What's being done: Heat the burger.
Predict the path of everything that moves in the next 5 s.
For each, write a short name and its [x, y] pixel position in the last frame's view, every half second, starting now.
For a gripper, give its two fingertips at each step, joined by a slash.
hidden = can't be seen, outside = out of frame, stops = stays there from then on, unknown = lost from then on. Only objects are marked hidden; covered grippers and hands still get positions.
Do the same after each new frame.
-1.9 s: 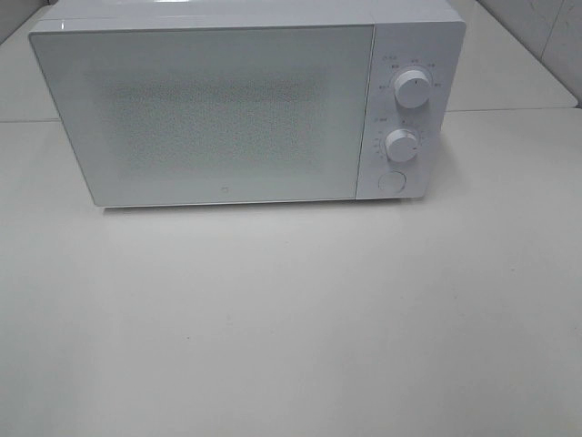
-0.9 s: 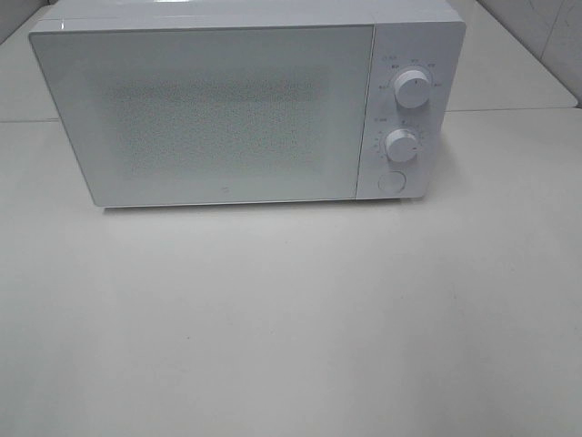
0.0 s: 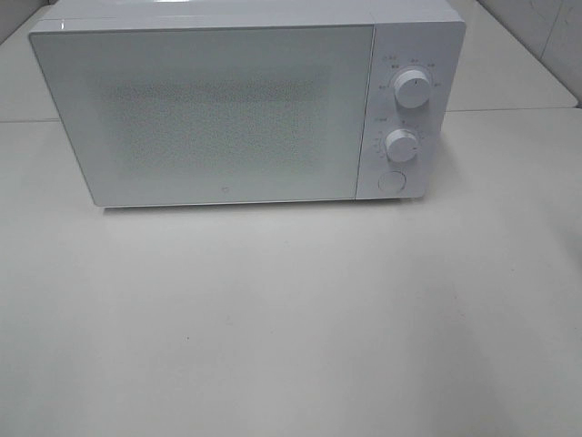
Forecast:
right gripper: outside [543, 129]/[546, 137] [485, 160]/[487, 168] [426, 189]/[427, 197] [418, 185]/[419, 193] [411, 181]/[411, 189] [404, 175]/[404, 183] [389, 186]/[389, 194] [395, 179]/[395, 188] [390, 179]/[390, 187] [389, 178]/[389, 185]

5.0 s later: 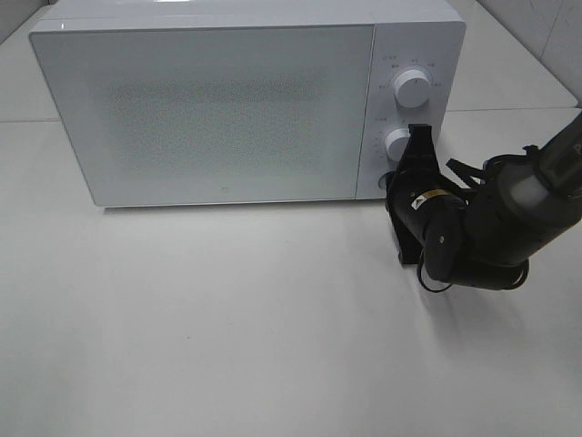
white microwave door: [211, 117] [211, 131] [174, 183] [134, 202] stops
right gripper: [389, 178]/[389, 185] [387, 177]/[387, 184] [388, 177]/[388, 184] [390, 177]/[390, 184] [396, 182]/[395, 190] [401, 186]/[400, 196] [411, 192]/[410, 203] [440, 199]/[444, 215] [468, 207]/[478, 227] [491, 213]/[505, 237] outside

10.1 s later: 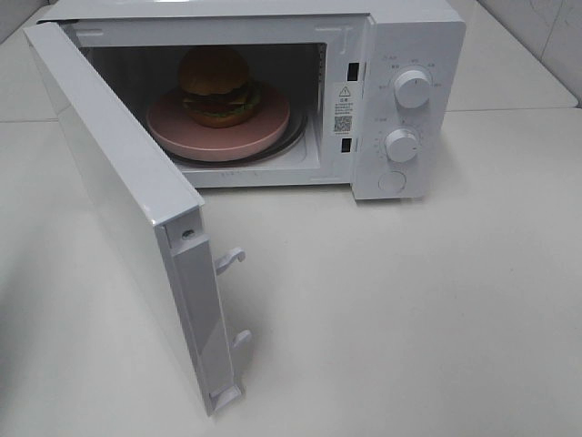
white microwave door: [131, 203] [131, 203] [138, 196] [171, 163] [205, 130] [212, 122] stops
left gripper: outside outside outside outside [122, 100]/[128, 106] [173, 98]/[180, 104] [238, 96]/[244, 101] [277, 90]/[284, 95] [302, 80]/[310, 85] [373, 119]/[382, 125] [286, 168]/[296, 169]

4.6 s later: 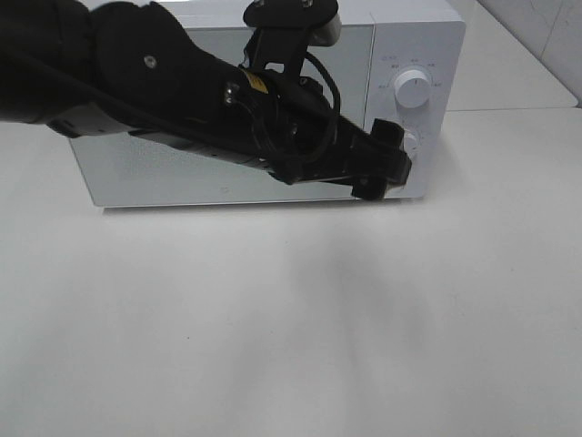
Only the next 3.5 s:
left gripper: [389, 129]/[399, 136] [260, 178]/[270, 177] [131, 227]/[142, 218] outside outside outside outside outside

